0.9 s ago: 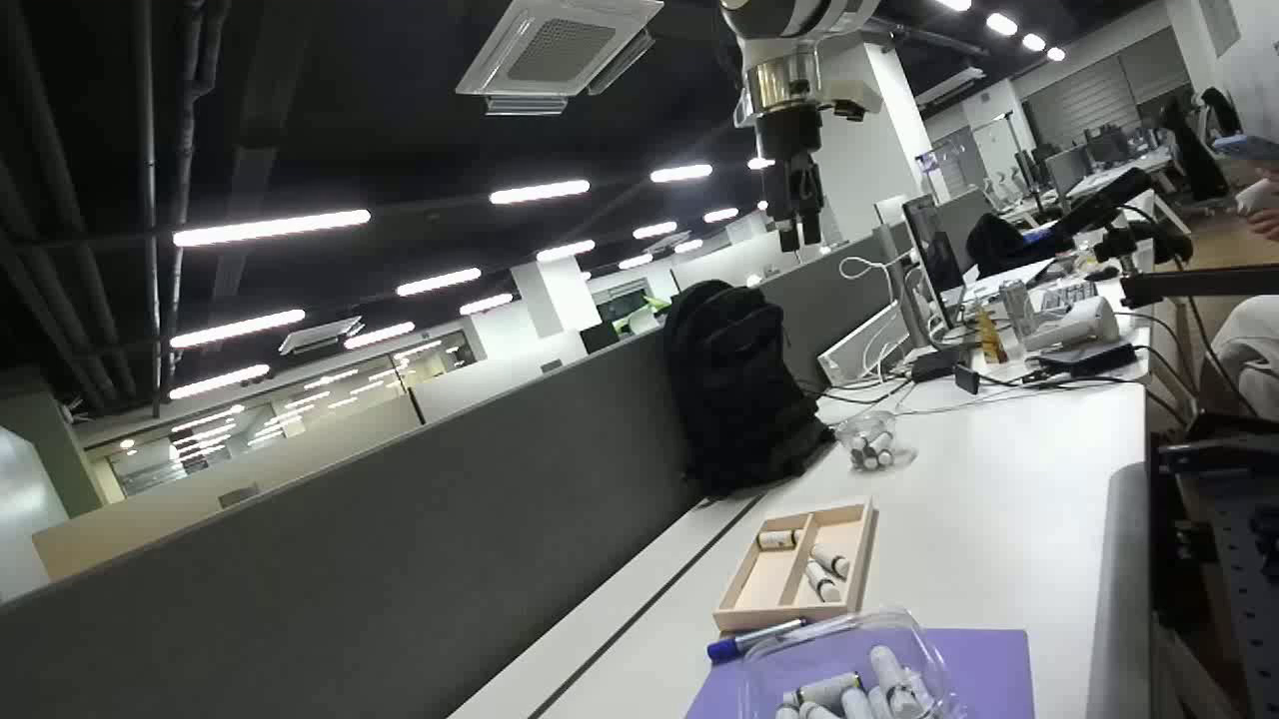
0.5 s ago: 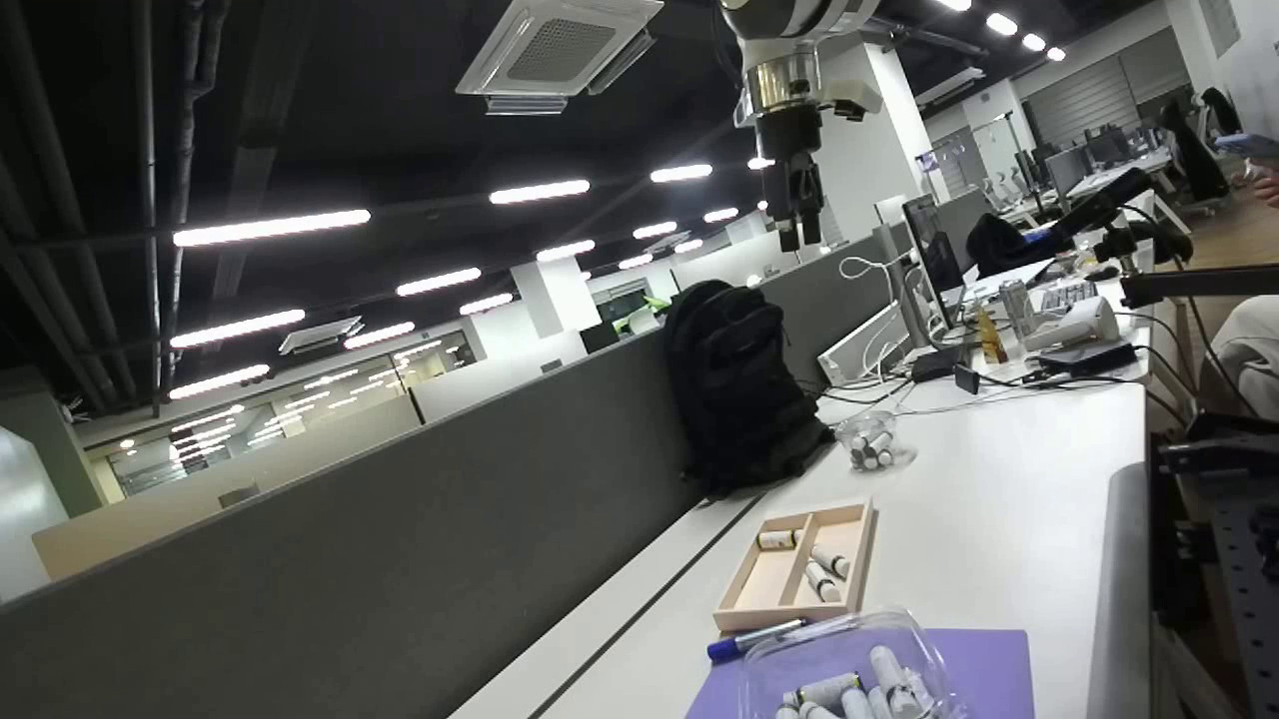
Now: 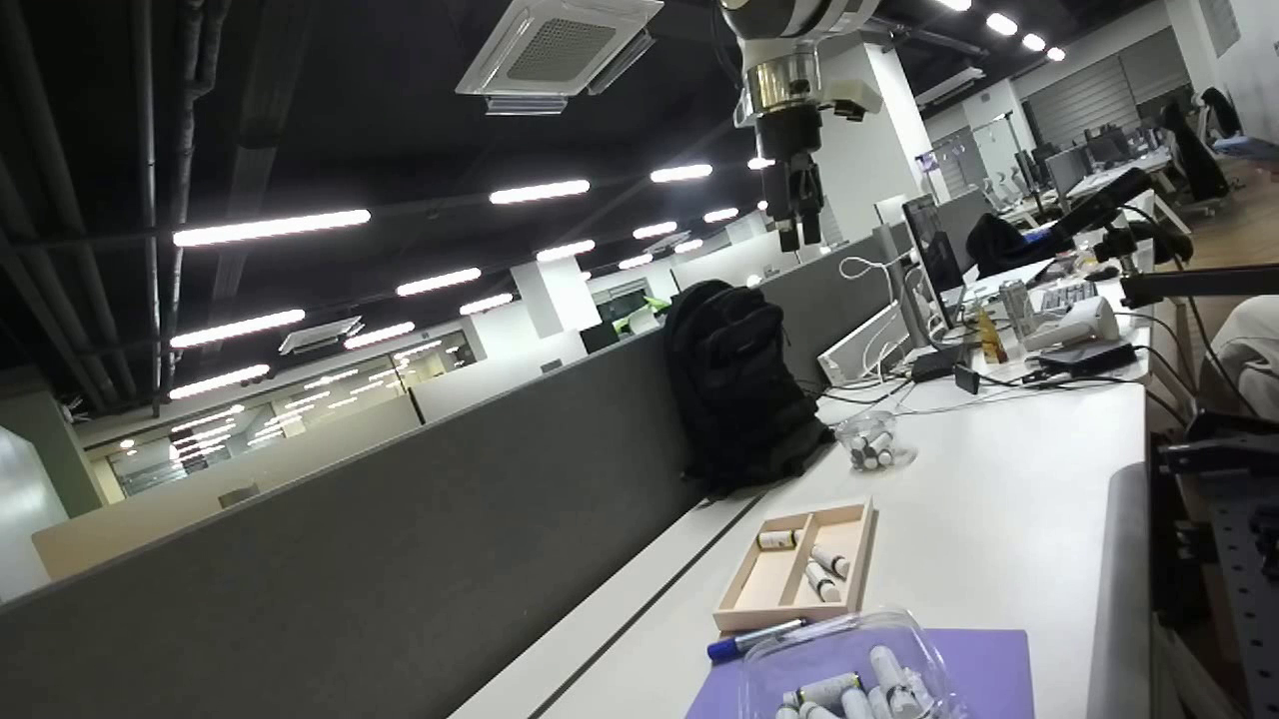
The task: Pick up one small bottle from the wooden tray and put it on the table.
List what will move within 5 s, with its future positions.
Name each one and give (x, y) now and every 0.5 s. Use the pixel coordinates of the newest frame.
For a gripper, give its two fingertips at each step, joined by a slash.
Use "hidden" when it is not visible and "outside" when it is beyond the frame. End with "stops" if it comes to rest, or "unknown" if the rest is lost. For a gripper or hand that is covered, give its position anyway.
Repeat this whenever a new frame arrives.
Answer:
gripper: (810, 243)/(791, 250) (778, 272)/(763, 286) (763, 386)/(755, 407) (798, 453)/(791, 481) (822, 476)/(810, 507) (822, 478)/(808, 509) (835, 506)/(814, 542) (841, 518)/(816, 555) (836, 528)/(814, 560) (826, 548)/(816, 562) (816, 552)/(806, 563)

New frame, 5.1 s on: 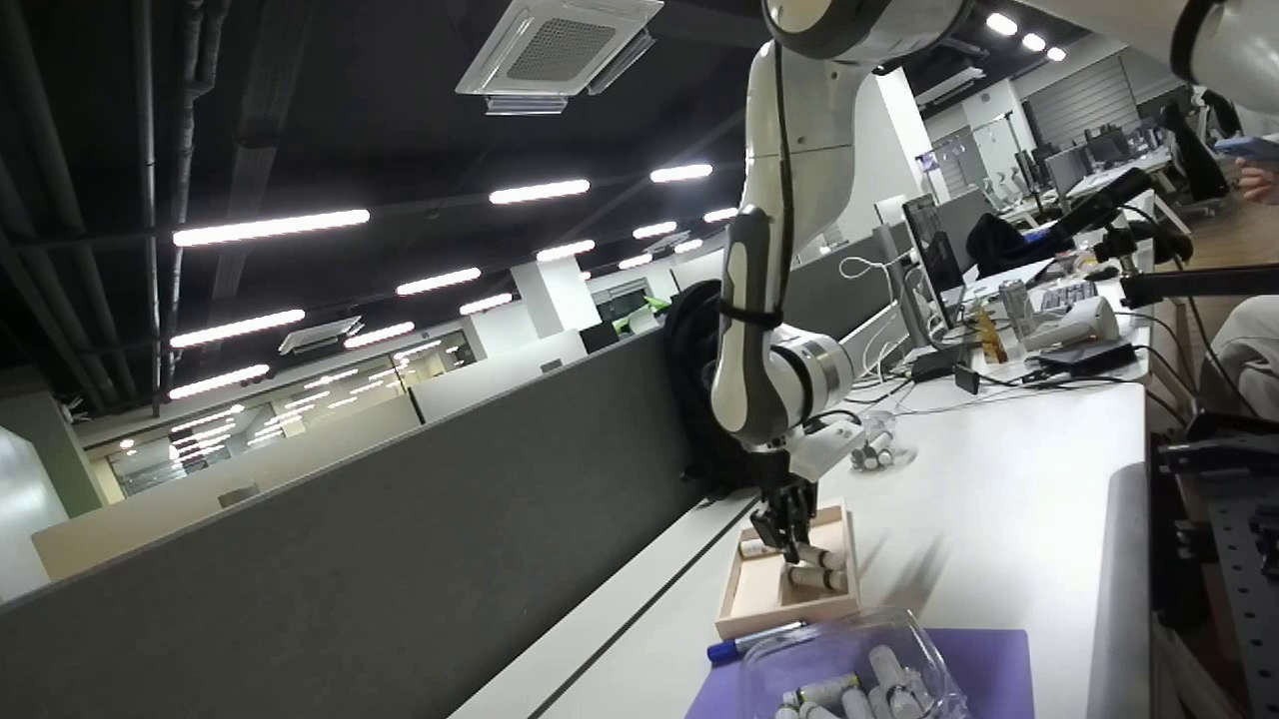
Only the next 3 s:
small white bottle with dark band: (813, 555) (782, 529) (825, 531) (875, 536) (916, 540) (910, 543) (903, 547)
gripper: (804, 550)/(794, 560) (766, 526)/(755, 534) (827, 487)/(815, 495) (901, 507)/(888, 516) (901, 533)/(886, 542) (889, 537)/(858, 554) (871, 504)/(827, 527)

